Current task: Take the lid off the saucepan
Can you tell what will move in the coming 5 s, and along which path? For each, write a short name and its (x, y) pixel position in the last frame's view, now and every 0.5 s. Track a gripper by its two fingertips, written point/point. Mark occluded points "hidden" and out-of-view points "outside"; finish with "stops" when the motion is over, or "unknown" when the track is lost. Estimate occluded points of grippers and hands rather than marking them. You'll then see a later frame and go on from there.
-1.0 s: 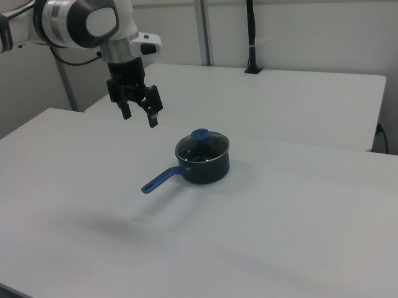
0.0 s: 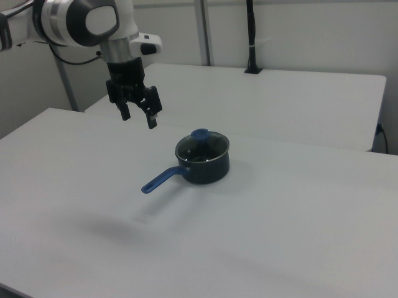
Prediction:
glass lid with blue knob: (202, 146) (202, 146) (202, 146) (202, 146) (202, 146) (202, 146) (203, 145) (179, 145) (150, 146) (120, 146) (106, 158)
gripper: (153, 127)/(129, 120) (157, 129)/(133, 121) (183, 124)/(168, 111) (200, 133)/(191, 116) (207, 144)/(199, 128) (204, 147)/(195, 132) (205, 145)/(199, 135) (205, 133)/(199, 123) (173, 115)/(167, 105) (124, 136)/(118, 127) (101, 164)/(96, 154)

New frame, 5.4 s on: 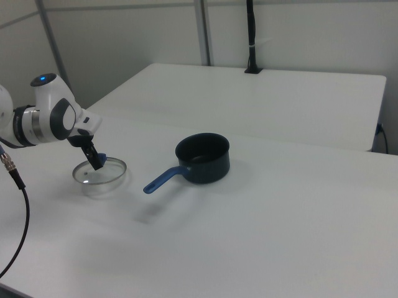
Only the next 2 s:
glass lid with blue knob: (99, 169) (100, 172) (101, 175) stops
gripper: (101, 169)/(97, 159) (101, 173)/(96, 162) (101, 176)/(96, 164) (104, 163)/(96, 149) (116, 139)/(99, 130)

